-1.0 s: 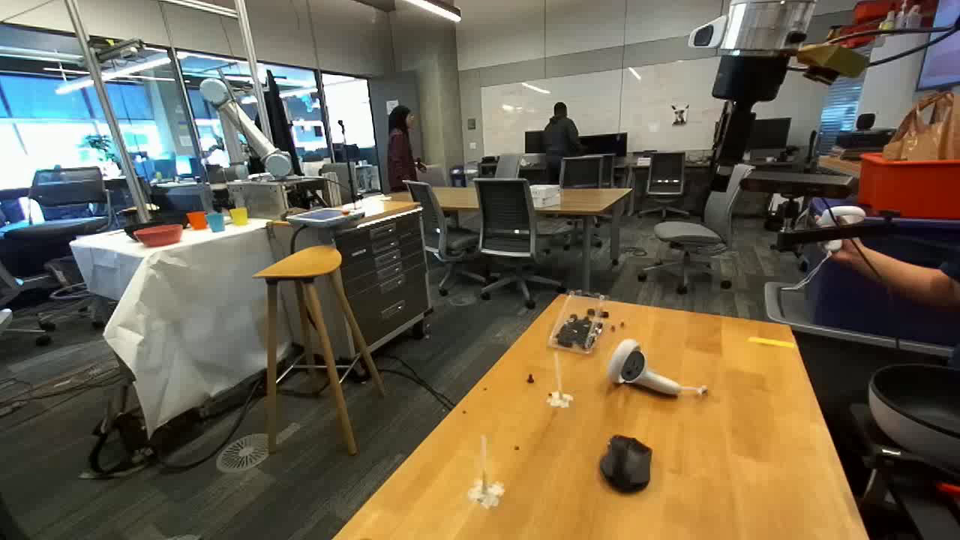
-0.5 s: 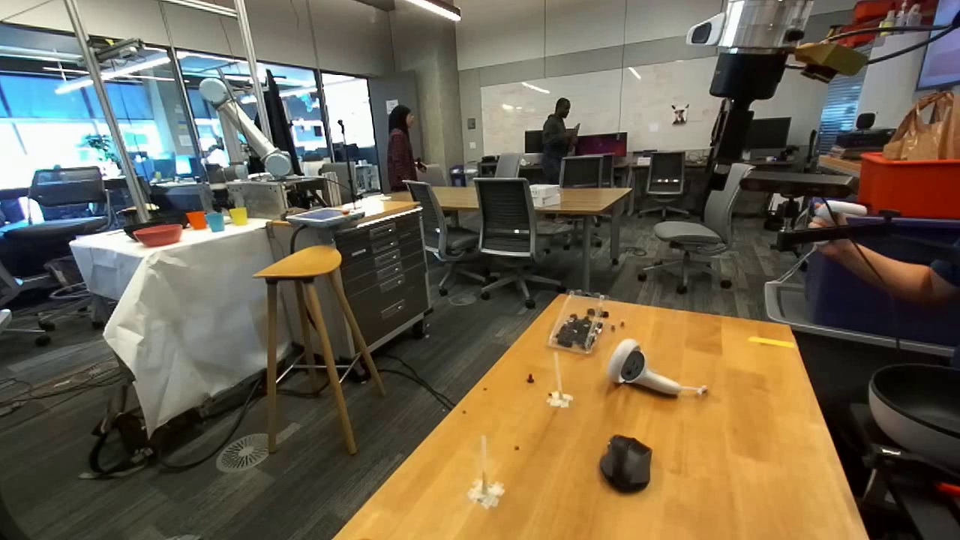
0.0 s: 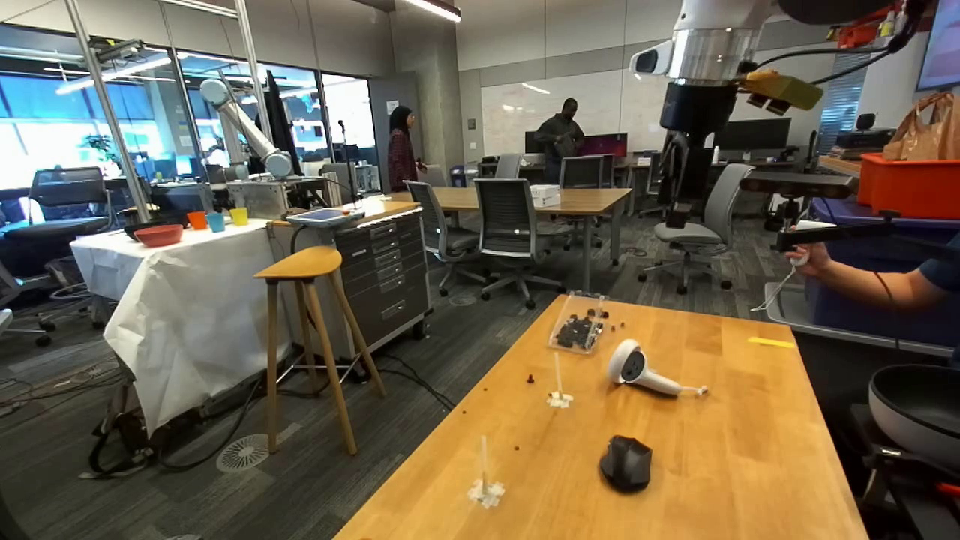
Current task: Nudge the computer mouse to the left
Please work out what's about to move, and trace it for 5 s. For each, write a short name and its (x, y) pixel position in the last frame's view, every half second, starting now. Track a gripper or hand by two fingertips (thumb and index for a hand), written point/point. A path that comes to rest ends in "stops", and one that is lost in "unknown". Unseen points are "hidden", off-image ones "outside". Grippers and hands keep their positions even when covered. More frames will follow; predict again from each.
operator's hand: (802, 247)/(786, 253) (798, 266)/(780, 273) (792, 293)/(774, 297) (785, 313)/(766, 318) (782, 327)/(764, 329) (788, 335)/(770, 336) (791, 338)/(773, 339) (794, 340)/(776, 342) (795, 340)/(779, 342) (796, 339)/(782, 342) (794, 324)/(779, 331)
gripper: (664, 204)/(674, 226) (641, 275)/(647, 289) (640, 329)/(640, 330) (640, 368)/(641, 370) (626, 389)/(627, 391) (615, 415)/(615, 417) (616, 428)/(617, 430) (618, 431)/(618, 433) (619, 434)/(619, 436) (622, 438)/(621, 440) (624, 444)/(623, 446)

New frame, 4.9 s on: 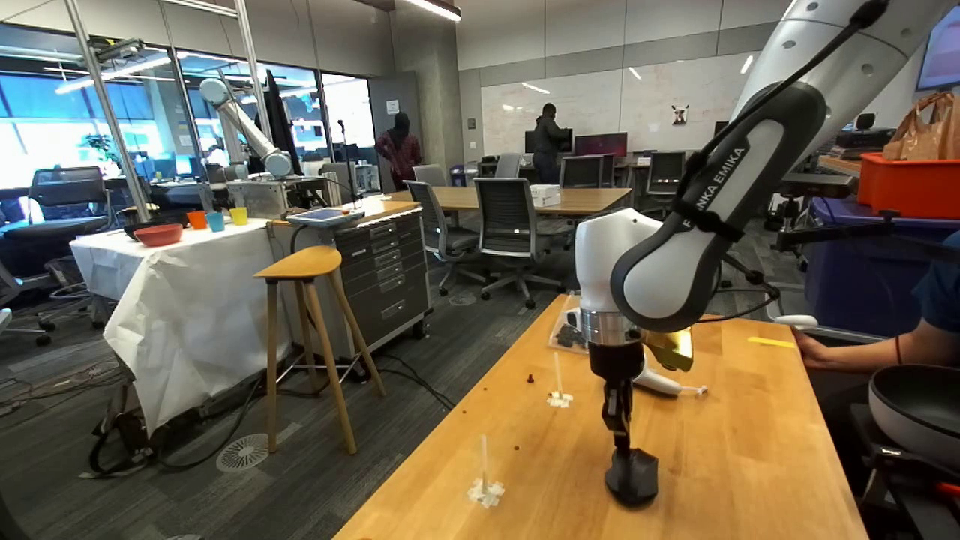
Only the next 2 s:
operator's hand: (795, 332)/(782, 337) (788, 281)/(767, 290) (794, 246)/(775, 253) (811, 221)/(795, 228) (810, 218)/(795, 225)
gripper: (623, 444)/(623, 446) (609, 421)/(608, 422) (574, 351)/(574, 353) (569, 286)/(570, 287) (585, 241)/(587, 245)

